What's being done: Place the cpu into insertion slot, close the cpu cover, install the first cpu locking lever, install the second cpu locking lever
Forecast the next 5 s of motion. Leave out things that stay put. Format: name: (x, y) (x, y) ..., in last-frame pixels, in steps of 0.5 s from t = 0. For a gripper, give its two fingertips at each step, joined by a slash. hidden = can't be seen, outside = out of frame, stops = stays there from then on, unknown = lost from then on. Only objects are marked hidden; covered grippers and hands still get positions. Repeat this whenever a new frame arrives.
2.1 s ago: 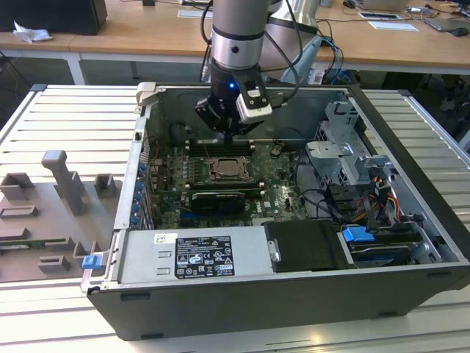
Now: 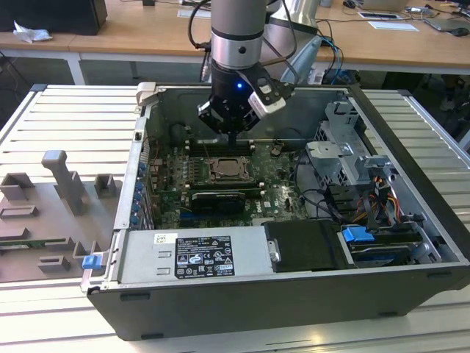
gripper: (232, 148)/(231, 148) (229, 147)/(228, 147) (221, 148)/(221, 148) (218, 148)/(218, 148) (215, 148)/(215, 148) (211, 148)/(211, 148) (204, 148)/(203, 148) (197, 147)/(197, 147) (195, 144)/(195, 144) (195, 142)/(195, 142) (203, 141)/(203, 141)

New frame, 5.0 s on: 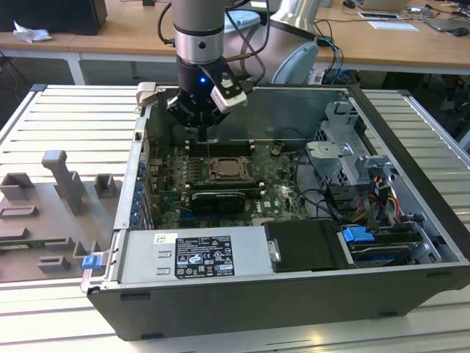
first metal CPU locking lever: (209, 149) (215, 150) (222, 150) stops
gripper: (203, 141)/(203, 141) (206, 142)/(206, 142) (209, 142)/(208, 142) (211, 142)/(210, 142) (212, 142)/(212, 142) (213, 142)/(213, 142) (214, 142)/(214, 142) (219, 143)/(219, 143) (221, 142)/(221, 142) (225, 145)/(225, 145) (225, 147)/(225, 147)

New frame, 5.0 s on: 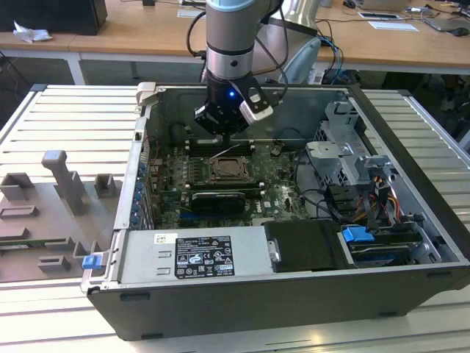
gripper: (225, 147)/(225, 147) (227, 147)/(227, 147) (228, 148)/(227, 148) (230, 149)/(230, 149) (232, 151)/(232, 151) (233, 152)/(233, 152) (234, 154)/(233, 154) stops

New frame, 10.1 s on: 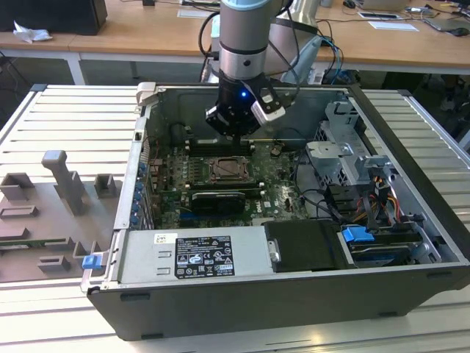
gripper: (235, 150)/(235, 150) (236, 145)/(236, 145) (236, 148)/(236, 148) (236, 150)/(236, 150) (236, 151)/(236, 151) (237, 153)/(236, 153) (238, 160)/(237, 160) (238, 163)/(238, 163) (238, 164)/(238, 165) (238, 167)/(238, 167) (239, 171)/(238, 171)

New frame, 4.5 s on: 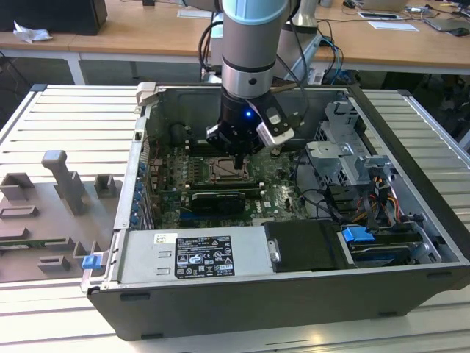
gripper: (238, 167)/(238, 167) (239, 171)/(238, 171) (234, 173)/(234, 173) (228, 174)/(227, 174) (225, 176)/(224, 176) (222, 176)/(222, 176) (220, 176)/(220, 176) (221, 176)/(220, 176) (220, 176)/(220, 176) (218, 177)/(218, 177) (216, 181)/(216, 181)

